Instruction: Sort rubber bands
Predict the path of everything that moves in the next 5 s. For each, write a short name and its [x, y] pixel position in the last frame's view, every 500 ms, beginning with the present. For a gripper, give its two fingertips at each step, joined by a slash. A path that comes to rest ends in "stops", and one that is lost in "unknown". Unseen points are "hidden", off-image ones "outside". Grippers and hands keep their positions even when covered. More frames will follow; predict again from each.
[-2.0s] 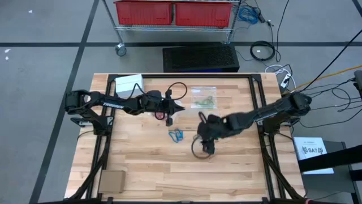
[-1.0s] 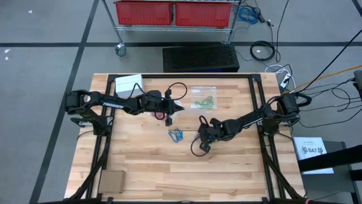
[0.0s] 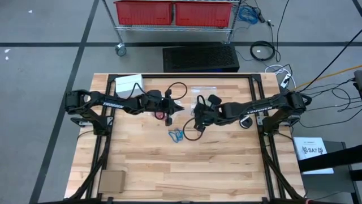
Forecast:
clear zip bag: [184, 115] [184, 115] [186, 114] [189, 108] [189, 105] [189, 105] [189, 105] [189, 106] [189, 108] [188, 111] [188, 118]
blue rubber band: hidden hidden hidden [193, 110] [193, 109] [192, 110] hidden [193, 112] hidden hidden [192, 123]
blue rubber band: [179, 134] [179, 134] [179, 134] [179, 134] [179, 134] [179, 134] [183, 130] hidden hidden hidden [192, 122]
robot's left gripper: [184, 109]/[184, 109] [184, 109]/[184, 109] [184, 109]/[184, 109] [181, 104]/[181, 104] [179, 100]/[179, 100] [179, 101]/[179, 101] [179, 101]/[179, 101] [178, 102]/[178, 102] [178, 105]/[178, 105] [179, 107]/[179, 107] [179, 113]/[179, 113]
robot's right gripper: [199, 110]/[199, 110] [199, 111]/[199, 111] [194, 115]/[197, 109] [200, 121]/[203, 114] [186, 137]/[187, 132] [182, 137]/[182, 131] [186, 133]/[186, 132] [191, 118]/[191, 117] [195, 109]/[195, 108] [195, 112]/[195, 111] [192, 123]/[192, 123]

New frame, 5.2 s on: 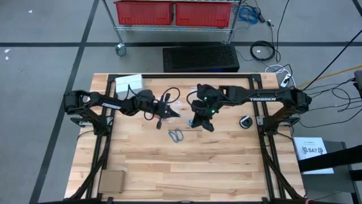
blue rubber band: [192, 123] [192, 127] [192, 129] [191, 129] [190, 125] [189, 121] [189, 121] [189, 122] [189, 123] [188, 129] [188, 130]
blue rubber band: [192, 122] [192, 126] [193, 128] [193, 127] [204, 126] hidden hidden hidden hidden hidden hidden
robot's left gripper: [180, 116]/[180, 116] [180, 121]/[180, 121] [180, 121]/[180, 121] [180, 121]/[180, 121] [180, 110]/[180, 110] [179, 106]/[179, 106] [179, 106]/[179, 106] [179, 107]/[179, 107] [179, 107]/[179, 107] [179, 115]/[179, 115] [180, 114]/[180, 114]
robot's right gripper: [192, 127]/[192, 126] [193, 132]/[193, 132] [193, 132]/[193, 132] [194, 132]/[194, 132] [208, 129]/[208, 128] [210, 131]/[211, 131] [209, 135]/[211, 127] [208, 137]/[208, 129] [209, 132]/[209, 132] [197, 114]/[197, 114] [196, 116]/[196, 116]

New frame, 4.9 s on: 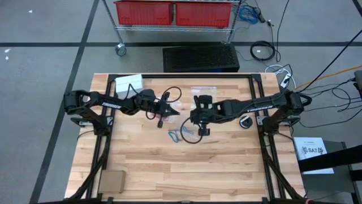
robot's right gripper: [196, 115]/[196, 115] [196, 116]/[196, 116] [197, 112]/[197, 112] [197, 113]/[197, 113] [195, 117]/[195, 117] [194, 118]/[194, 118] [193, 120]/[194, 118] [193, 124]/[194, 119] [195, 123]/[196, 117] [212, 124]/[213, 119] [205, 126]/[207, 122]

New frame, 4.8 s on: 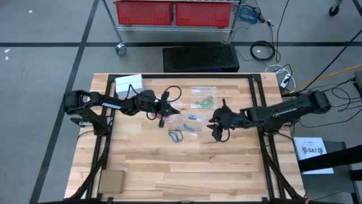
clear zip bag: [189, 122] [189, 123] [189, 125] [189, 122] [190, 119] [184, 111] [179, 107] [176, 105] stops
blue rubber band: [189, 127] [189, 128] [189, 130] [190, 128] [189, 124] [185, 114] [181, 110] stops
blue rubber band: [192, 118] [192, 118] [192, 121] [190, 124] [189, 123] [186, 114] [182, 109] stops
grey-blue rubber band: [179, 135] [179, 135] [179, 135] [179, 135] [179, 135] [179, 135] [179, 135] [182, 135] [186, 135] hidden hidden
robot's left gripper: [180, 113]/[180, 113] [180, 115]/[180, 115] [180, 115]/[180, 115] [180, 114]/[180, 114] [180, 112]/[180, 112] [176, 105]/[176, 105] [167, 100]/[167, 100] stops
robot's right gripper: [208, 126]/[210, 122] [204, 125]/[207, 120] [204, 124]/[207, 119] [200, 120]/[200, 119] [204, 122]/[206, 119] [192, 137]/[194, 131] [181, 138]/[183, 133] [188, 132]/[188, 132] [206, 128]/[206, 127] [189, 141]/[192, 134] [189, 136]/[190, 133]

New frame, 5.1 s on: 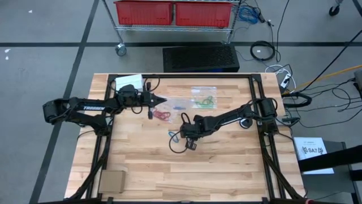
clear zip bag: [176, 105] [174, 109] [173, 111] [173, 112] [173, 113] [173, 112] stops
blue rubber band: [179, 108] [178, 115] [180, 117] [179, 119] [179, 119] [179, 118] stops
blue rubber band: [180, 108] [179, 114] [180, 117] [180, 119] [180, 119] [180, 117] stops
robot's left gripper: [167, 100]/[167, 100] [167, 104]/[167, 104] [167, 106]/[167, 106] stops
robot's right gripper: [190, 135]/[190, 134] [191, 119]/[191, 119] [189, 104]/[189, 104] [189, 104]/[189, 104] [186, 99]/[186, 99] [186, 102]/[186, 102] [183, 107]/[183, 107] [181, 109]/[181, 109] [182, 107]/[182, 107] [182, 107]/[182, 107] [182, 110]/[182, 110]

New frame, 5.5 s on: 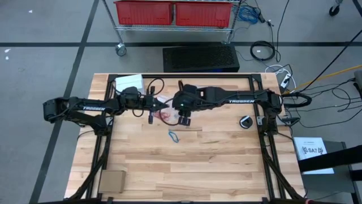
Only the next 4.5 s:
robot's right gripper: [178, 109]/[179, 104] [180, 123]/[182, 117] [176, 136]/[179, 132] [175, 142]/[178, 137] [175, 141]/[176, 139] [181, 127]/[181, 127] [184, 102]/[184, 102] [187, 99]/[187, 99] [182, 102]/[182, 102] [181, 108]/[181, 103]

